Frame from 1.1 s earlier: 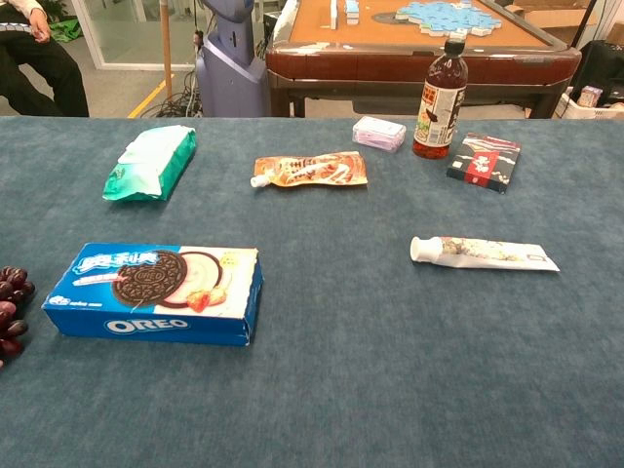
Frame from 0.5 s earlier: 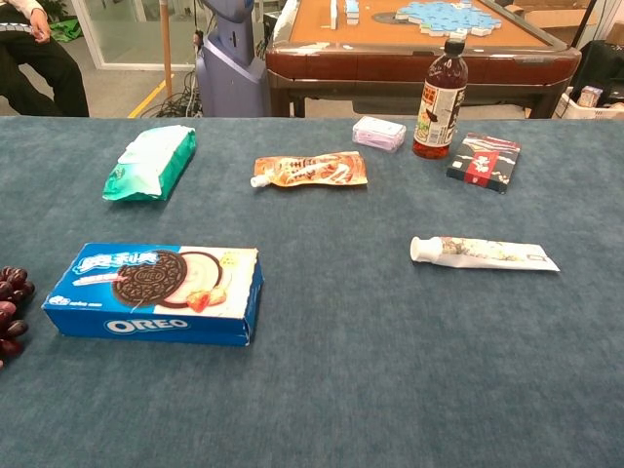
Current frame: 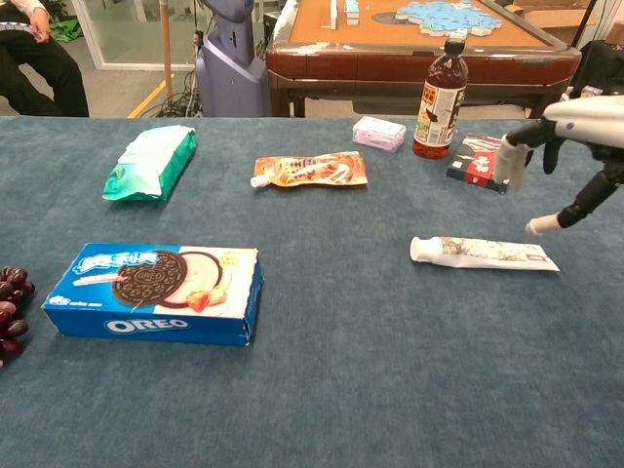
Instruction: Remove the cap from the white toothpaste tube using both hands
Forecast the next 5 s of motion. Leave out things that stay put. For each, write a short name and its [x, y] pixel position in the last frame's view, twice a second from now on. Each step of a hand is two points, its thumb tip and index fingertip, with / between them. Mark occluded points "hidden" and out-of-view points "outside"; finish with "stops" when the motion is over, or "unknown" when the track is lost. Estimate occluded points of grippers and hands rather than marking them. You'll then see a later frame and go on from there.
white toothpaste tube: [482, 254] [482, 254] [482, 254] [483, 254] [477, 254] [459, 244] [408, 208] [356, 194] [331, 199] [325, 199] [322, 197]
left robot hand: outside outside outside outside outside outside [59, 235]/[134, 179] [101, 249]/[183, 192] [148, 260]/[237, 201] [158, 264]/[247, 205] [158, 272]/[247, 215]
right robot hand: [528, 227]/[499, 180] [483, 256]/[456, 217] [470, 259]/[451, 230] [470, 264]/[454, 239] [458, 260]/[444, 238] [436, 246]/[424, 226] [386, 214]/[369, 195] [336, 202]/[315, 185] [310, 206]/[289, 190] [301, 207]/[282, 191] [298, 208]/[279, 192]

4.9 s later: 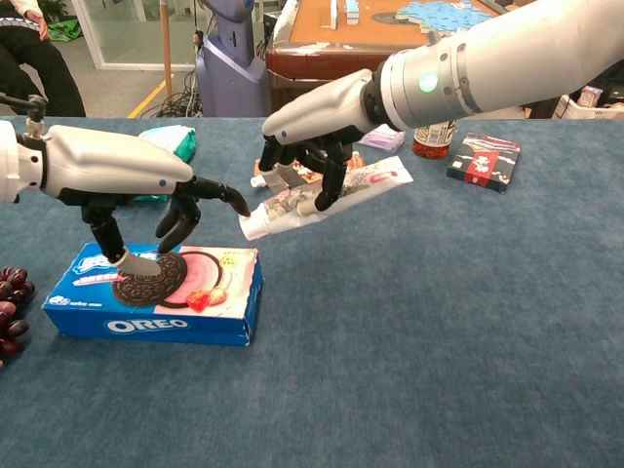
white toothpaste tube: [323, 198] [319, 189] [317, 184] [320, 177] [318, 173] [326, 174] [357, 183] [374, 208] [369, 235] [365, 252] [365, 252]
left robot hand: [158, 271]/[248, 214] [156, 276]/[245, 221] [158, 276]/[247, 220] [154, 282]/[239, 235] [155, 281]/[236, 238] [147, 269]/[224, 229] [118, 253]/[203, 205] [96, 237]/[183, 185] [85, 231]/[171, 175] [80, 216]/[160, 157] [0, 161]/[50, 96]
right robot hand: [298, 209]/[279, 192] [294, 201]/[278, 188] [294, 194]/[281, 182] [294, 185]/[279, 171] [289, 179]/[275, 165] [296, 178]/[282, 162] [330, 188]/[317, 171] [351, 214]/[339, 196] [355, 236]/[342, 218] [390, 196]/[335, 131] [555, 140]/[509, 50]

